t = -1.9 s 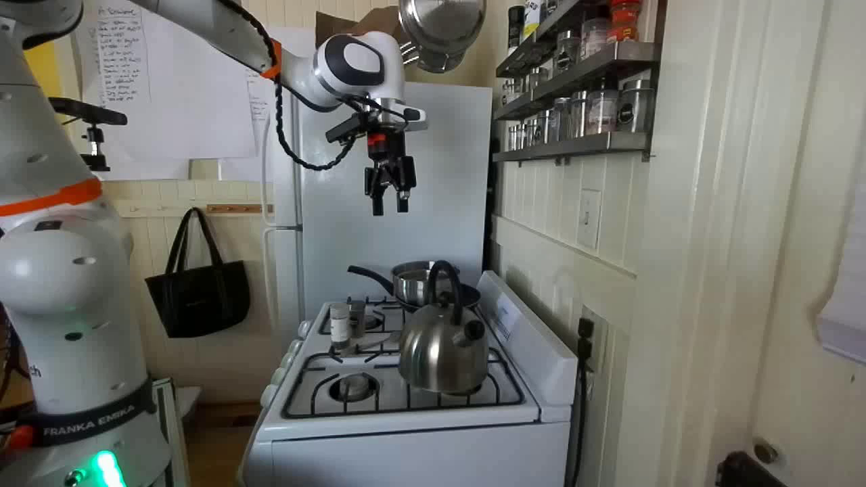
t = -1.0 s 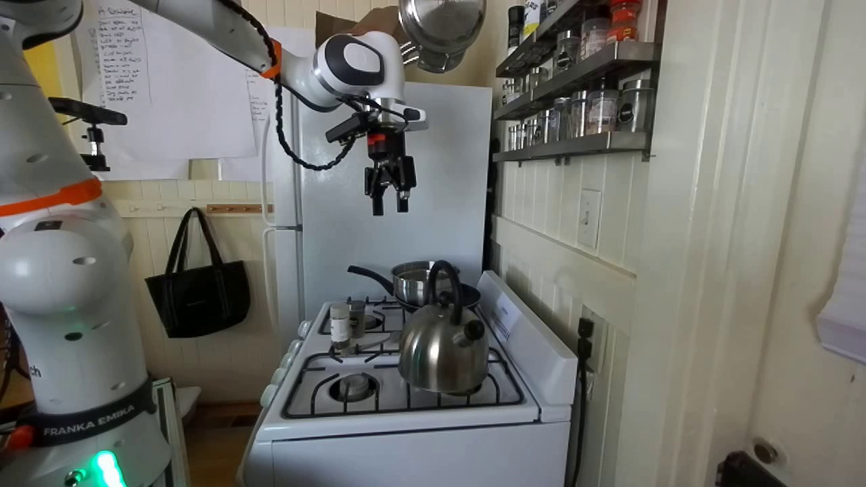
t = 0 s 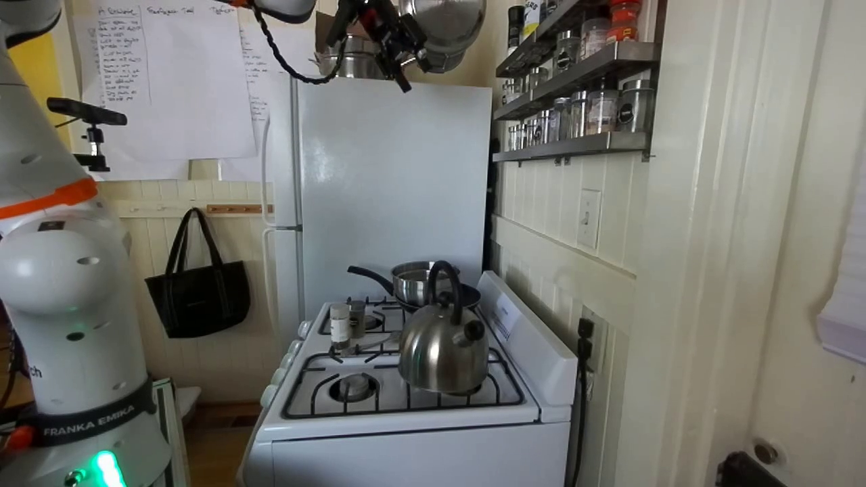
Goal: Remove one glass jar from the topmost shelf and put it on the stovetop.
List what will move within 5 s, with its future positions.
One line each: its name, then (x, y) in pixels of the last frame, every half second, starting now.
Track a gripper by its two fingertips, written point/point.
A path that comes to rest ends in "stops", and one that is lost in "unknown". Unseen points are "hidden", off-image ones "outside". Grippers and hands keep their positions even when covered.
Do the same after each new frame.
gripper: (429, 72)/(410, 91) outside/(448, 28) outside/(453, 26) outside/(482, 17) outside/(502, 8) outside/(510, 4) outside/(522, 8) outside outside/(538, 0) outside/(547, 2) outside

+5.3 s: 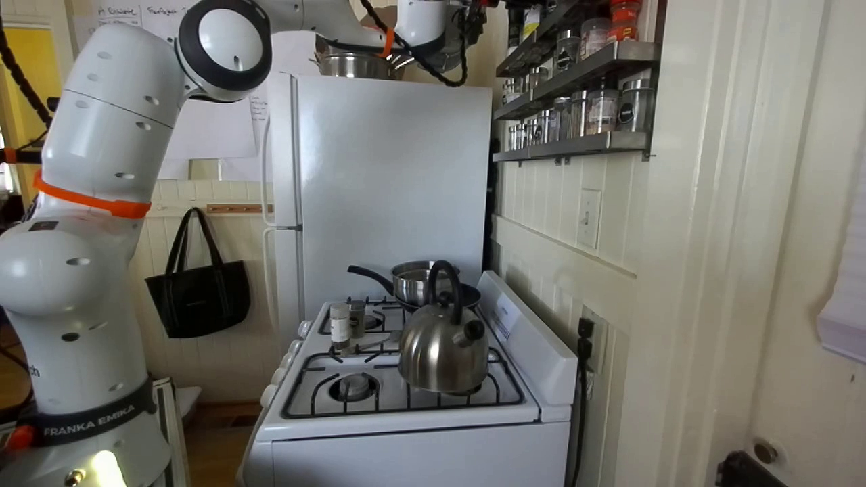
glass spice jar: (551, 5) hidden hidden hidden hidden hidden (429, 77) (425, 113) (424, 129) (427, 139) (422, 178)
gripper: outside outside outside outside outside (473, 8)/(465, 16) (439, 60)/(434, 67) (428, 97)/(426, 105) (429, 117)/(429, 124) (430, 118)/(429, 124) (435, 166)/(430, 164)

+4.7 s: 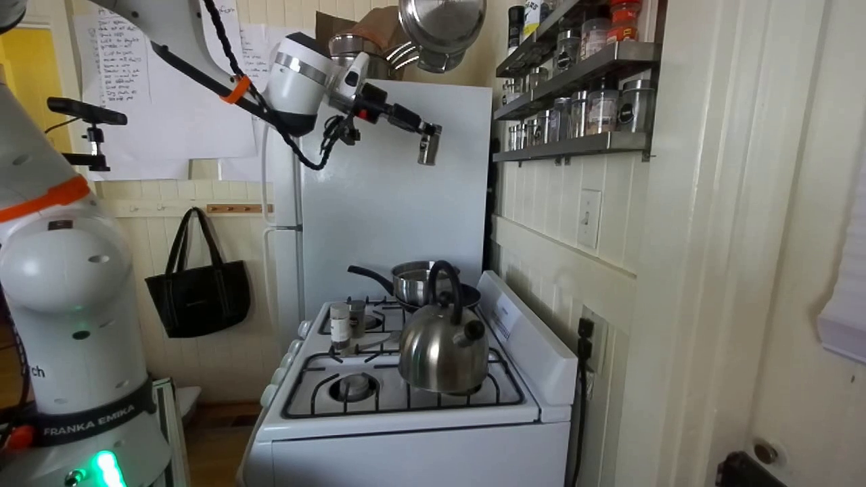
glass spice jar: (429, 145) (415, 207) (408, 233) (403, 250) (398, 266) (400, 270) (402, 277) (405, 289) (407, 297) (409, 304) (411, 310)
gripper: (434, 132)/(431, 134) (427, 198)/(422, 195) (407, 244)/(402, 239) (407, 246)/(401, 241) (408, 256)/(402, 252) (407, 259)/(402, 253) (414, 268)/(411, 261) (414, 280)/(412, 273) (414, 284)/(412, 276) (416, 294)/(413, 287) (421, 301)/(418, 294)

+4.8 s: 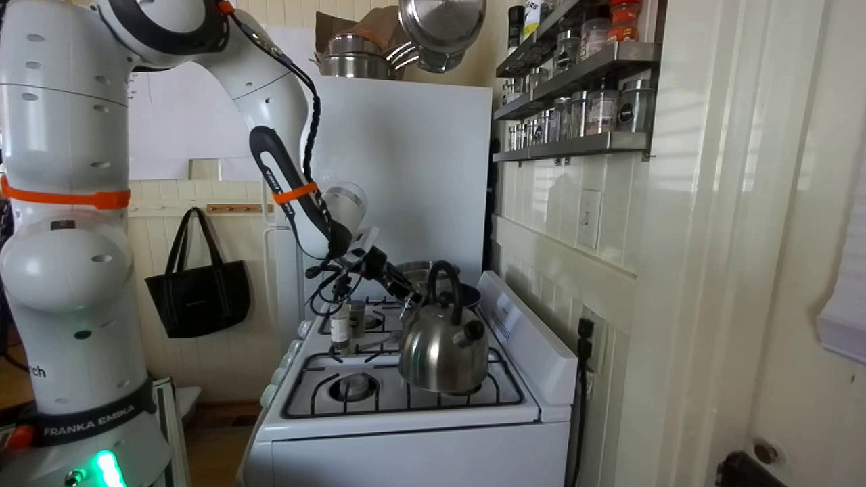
gripper: (419, 298)/(416, 291) (423, 304)/(419, 297) (424, 312)/(419, 305) (426, 312)/(420, 305) (426, 311)/(420, 305) (423, 310)/(418, 303) (431, 306)/(426, 299) (439, 301)/(435, 294) (440, 304)/(436, 297) (439, 311)/(434, 305) (437, 314)/(433, 307)

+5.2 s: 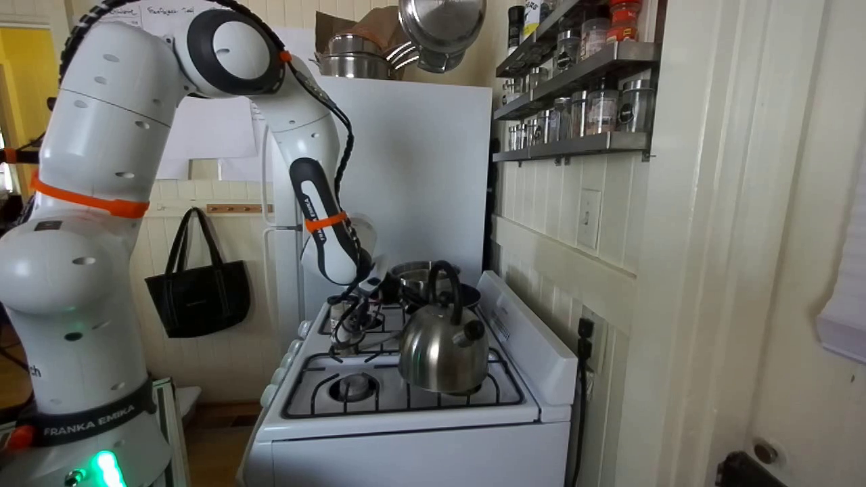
gripper: (437, 315)/(432, 308) (437, 319)/(432, 311) (437, 319)/(433, 311) (438, 318)/(433, 311) (440, 316)/(435, 310) (442, 316)/(435, 309) (442, 320)/(431, 309) (435, 319)/(425, 305) (418, 305)/(411, 289) (406, 287)/(405, 269) (367, 294)/(371, 272)

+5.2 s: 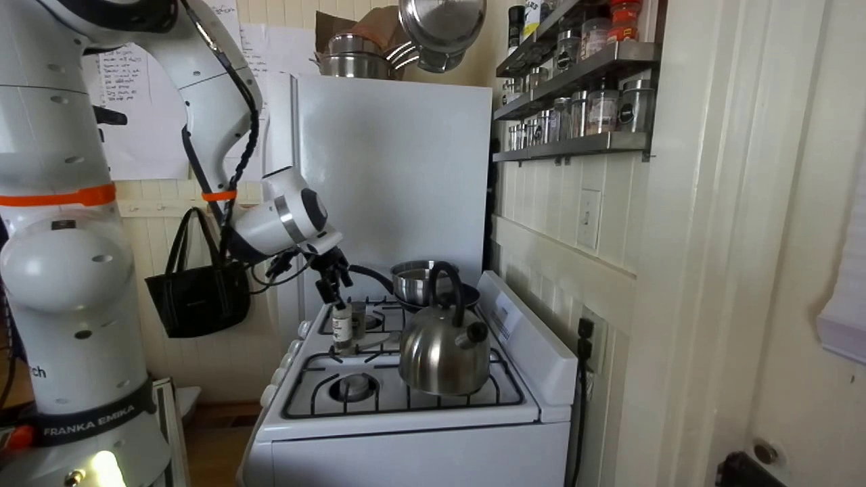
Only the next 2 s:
gripper: (344, 306)/(350, 285) (339, 308)/(346, 287) (339, 308)/(345, 287) (305, 302)/(319, 286) (277, 277)/(296, 262)

